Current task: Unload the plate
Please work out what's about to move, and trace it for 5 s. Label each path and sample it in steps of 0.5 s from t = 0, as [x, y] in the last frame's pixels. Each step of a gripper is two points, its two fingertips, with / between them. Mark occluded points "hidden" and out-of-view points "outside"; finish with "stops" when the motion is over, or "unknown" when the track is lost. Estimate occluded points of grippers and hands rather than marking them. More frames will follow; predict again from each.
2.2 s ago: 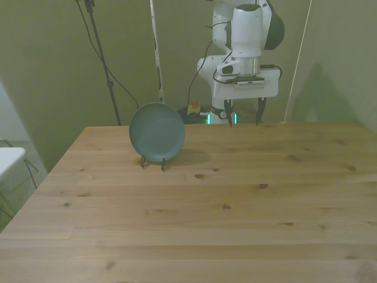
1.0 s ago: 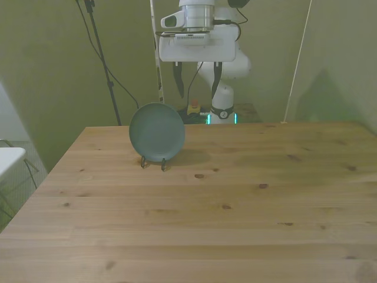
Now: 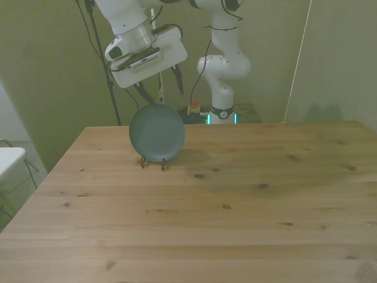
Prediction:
teal plate: [157, 132] [157, 132] [157, 132] [157, 132] [158, 132] [158, 132] [159, 132] [159, 132] [162, 132] [165, 129] [168, 126]
black wire plate stand: [156, 144] [156, 144] [156, 144] [156, 144] [157, 144] [158, 143] [159, 143] [160, 142] [165, 143] stops
gripper: [157, 106]/[181, 94] [163, 109]/[185, 94] [163, 105]/[183, 89] [158, 116]/[173, 96] [169, 119]/[179, 96] [172, 117]/[180, 94] [173, 114]/[178, 100] [175, 112]/[177, 105] [176, 108]/[176, 108] [177, 105]/[177, 105] [177, 101]/[177, 101]

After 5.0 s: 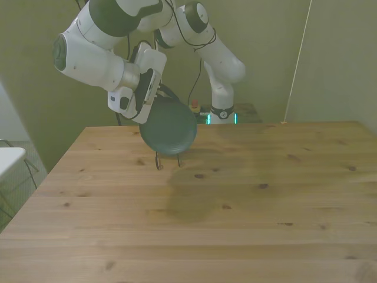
teal plate: [168, 126] [170, 124] [169, 117] [159, 120] [145, 138] [138, 148] [136, 151] [126, 156] [116, 169] [109, 185] [104, 197]
gripper: [177, 101]/[177, 101] [175, 97]/[175, 97] [176, 87]/[176, 87] [165, 88]/[165, 88] [154, 108]/[154, 108] [144, 123]/[144, 123] [142, 123]/[142, 123] [135, 126]/[135, 126] [128, 149]/[128, 149] [130, 176]/[130, 176] [128, 194]/[128, 194]

